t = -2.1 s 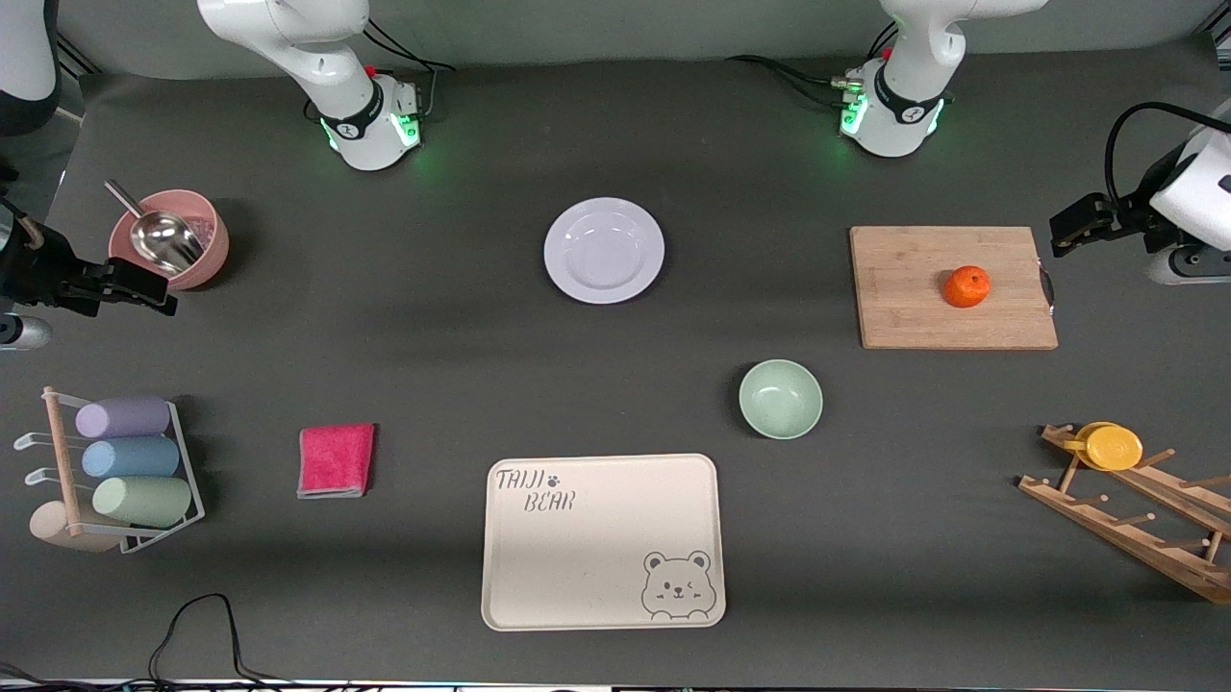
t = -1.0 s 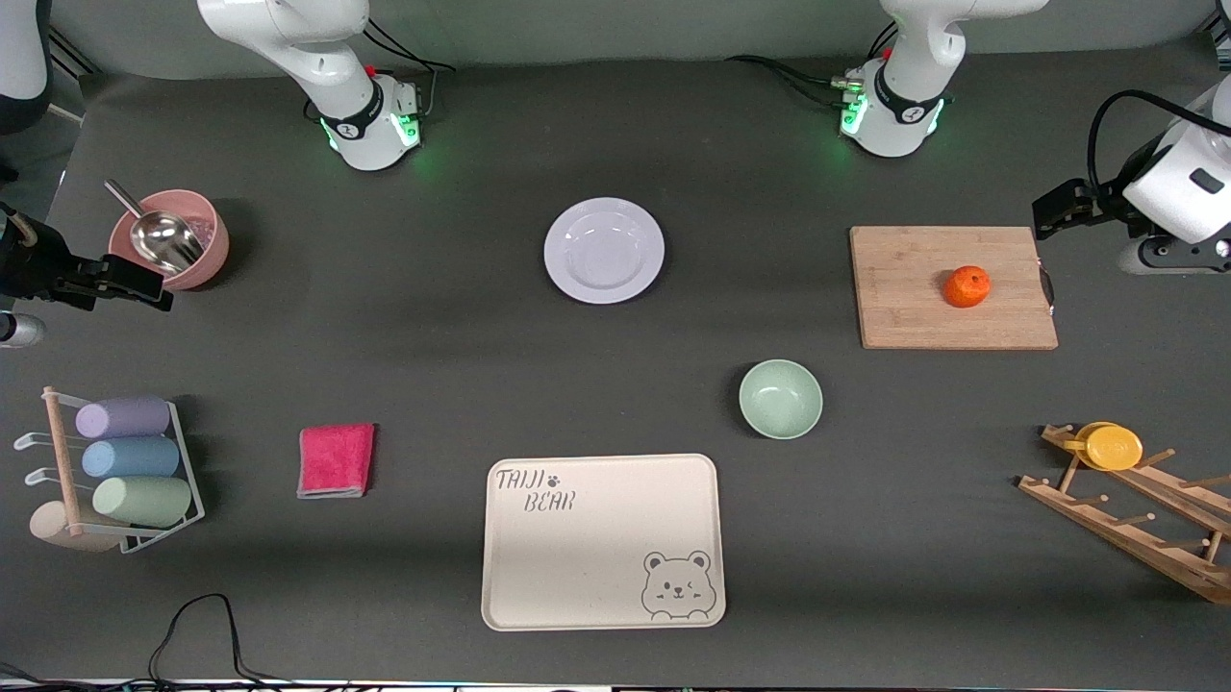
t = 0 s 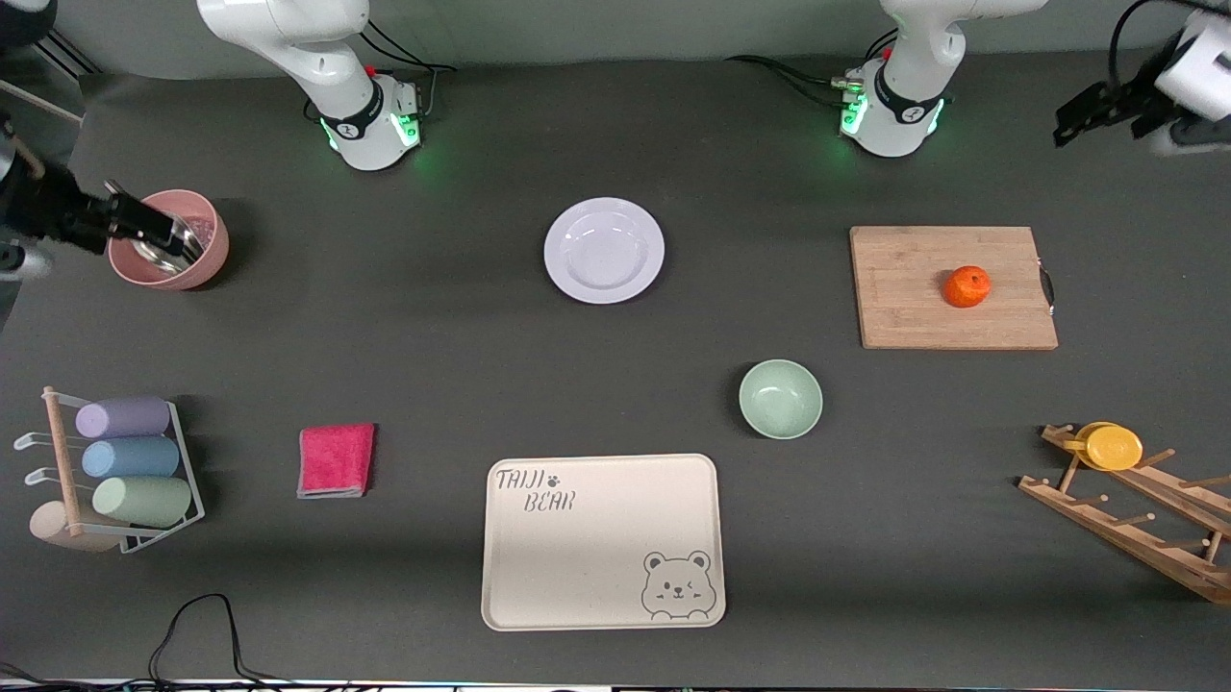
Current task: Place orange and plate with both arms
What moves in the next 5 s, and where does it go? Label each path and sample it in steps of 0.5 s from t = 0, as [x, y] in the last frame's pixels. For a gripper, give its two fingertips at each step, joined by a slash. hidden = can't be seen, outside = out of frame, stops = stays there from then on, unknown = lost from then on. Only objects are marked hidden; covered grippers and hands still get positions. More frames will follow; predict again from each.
orange: [967, 286] [967, 286] [967, 286] [967, 286] [968, 285] [1019, 234] [1053, 190] [965, 181] [731, 203] [643, 230] hidden
robot's left gripper: [1058, 142]/[1130, 134] [992, 230]/[1050, 223] [958, 282]/[1009, 275] [948, 286]/[998, 280] [952, 289]/[986, 286] [972, 269]/[1012, 266] [1044, 174]/[1100, 170] [936, 175]/[989, 167] [690, 202]/[734, 187] [603, 227]/[639, 214] [592, 236]/[625, 227]
robot's right gripper: [108, 247]/[179, 249] [175, 174]/[242, 175] [215, 179]/[271, 175] [289, 199]/[330, 178] [377, 232]/[399, 208] [433, 263]/[442, 240] [467, 275]/[474, 255] [487, 276]/[494, 256] [489, 277]/[495, 257] stops

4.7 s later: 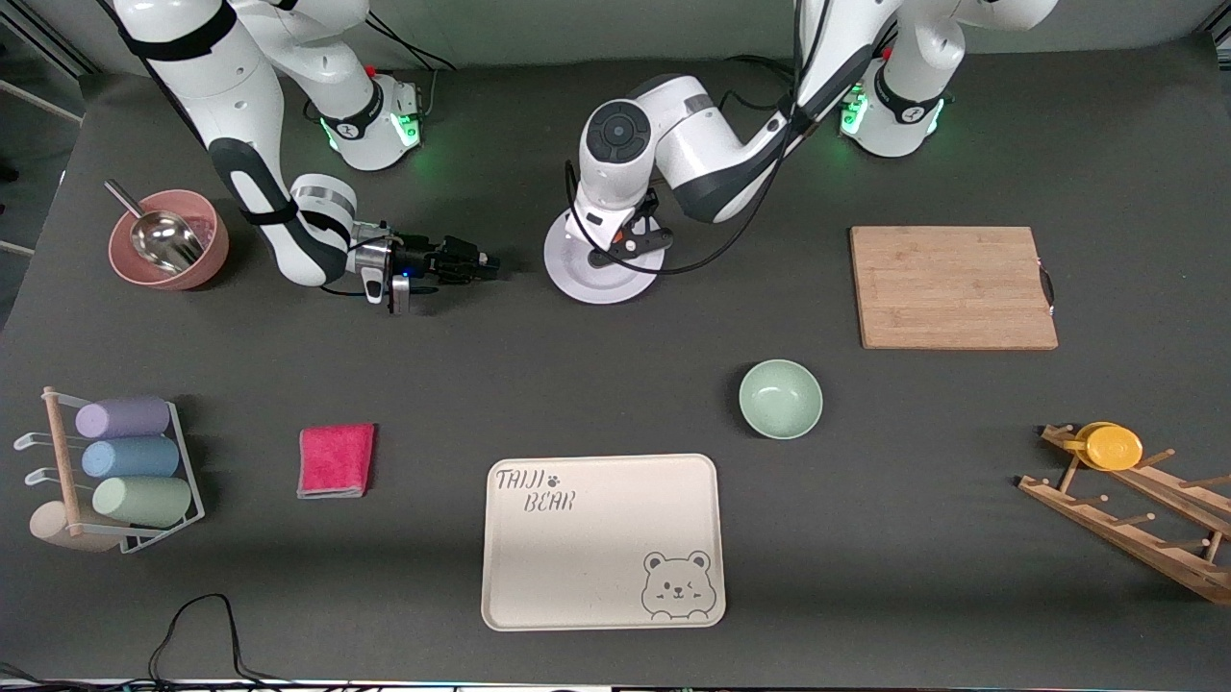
orange: [610, 240] hidden [606, 248] [606, 248] [606, 248] [606, 248] [613, 255] [614, 273] [615, 268] [621, 366] [612, 477]
pale lavender plate: [604, 250] [604, 250] [604, 250] [604, 250] [604, 250] [604, 250] [607, 251] [606, 265] [606, 262] [613, 358] [604, 467]
robot's left gripper: [592, 233]/[627, 222] [589, 242]/[621, 233] [587, 250]/[624, 239] [590, 261]/[636, 245] [694, 309]/[749, 285] [898, 322]/[969, 308] [1038, 315]/[1115, 304] [1054, 314]/[1134, 306] [1041, 307]/[1122, 300] stops
robot's right gripper: [497, 273]/[500, 263] [498, 272]/[501, 264] [499, 273]/[502, 265] [501, 272]/[504, 263] [521, 272]/[523, 264] [556, 274]/[559, 266] [563, 273]/[563, 271] [558, 288]/[559, 287] [552, 282]/[552, 280] [556, 380]/[556, 379] [532, 508]/[532, 508]

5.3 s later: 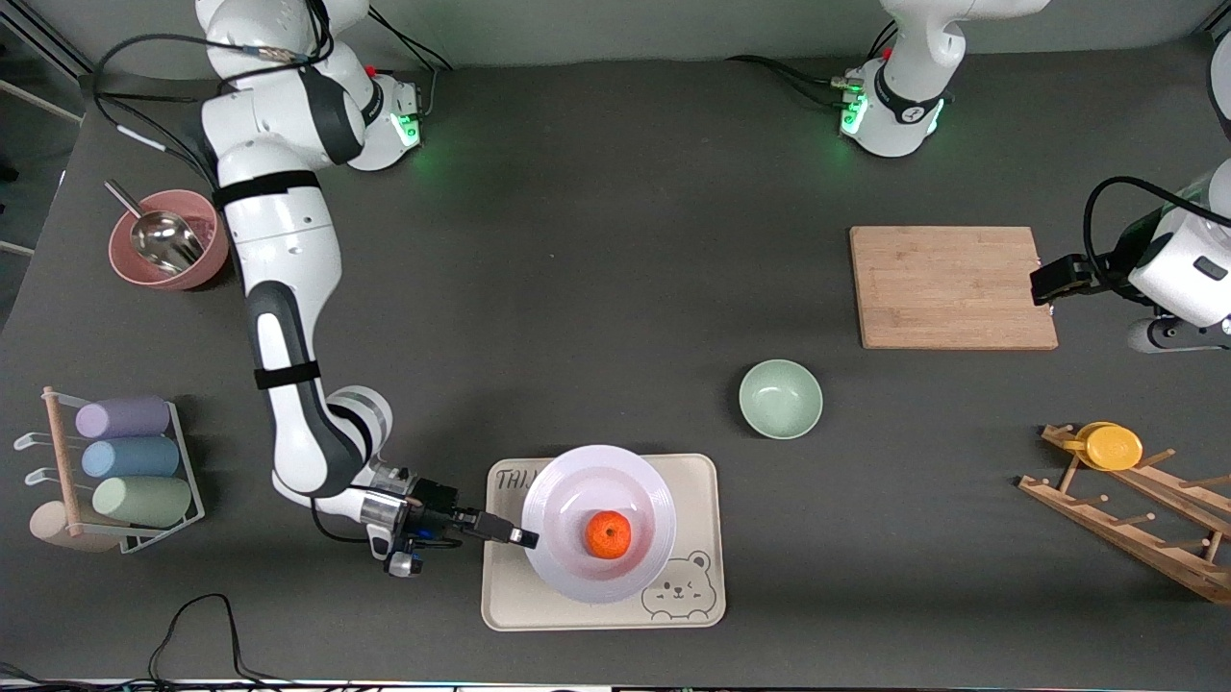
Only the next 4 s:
robot's right gripper: [537, 541]/[538, 541] [546, 539]/[547, 539] [545, 537]/[546, 537] [543, 536]/[546, 536] [535, 529]/[542, 530] [458, 531]/[482, 526] [309, 467]/[360, 451] [162, 348]/[230, 341] [105, 324]/[176, 323]

